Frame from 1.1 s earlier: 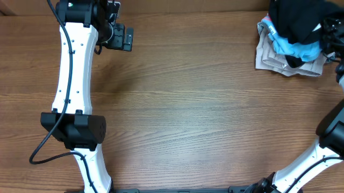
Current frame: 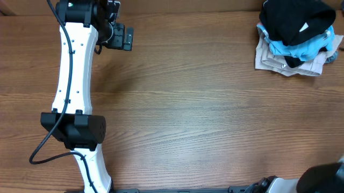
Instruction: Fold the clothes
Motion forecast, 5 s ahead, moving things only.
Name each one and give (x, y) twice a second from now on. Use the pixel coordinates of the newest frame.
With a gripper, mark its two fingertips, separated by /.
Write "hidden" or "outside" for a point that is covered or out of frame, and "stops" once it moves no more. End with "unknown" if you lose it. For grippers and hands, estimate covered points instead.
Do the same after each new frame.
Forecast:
robot's left gripper: (102, 43)/(130, 44) (102, 43)/(130, 44) (102, 43)/(130, 44) (102, 43)/(130, 44) (102, 43)/(130, 44) (102, 43)/(130, 44) (102, 43)/(130, 44) (102, 43)/(130, 44) (126, 44)/(156, 52) (95, 68)/(128, 74) (90, 106)/(120, 109)
robot's right gripper: (342, 5)/outside (297, 27)/(334, 27) (299, 18)/(336, 20) (271, 32)/(308, 28) (254, 96)/(286, 92) (247, 107)/(276, 104) (245, 110)/(272, 108) stops

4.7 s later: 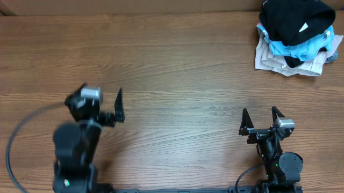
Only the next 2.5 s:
robot's left gripper: (88, 86)/(121, 90) (86, 110)/(116, 110) (83, 115)/(112, 113) stops

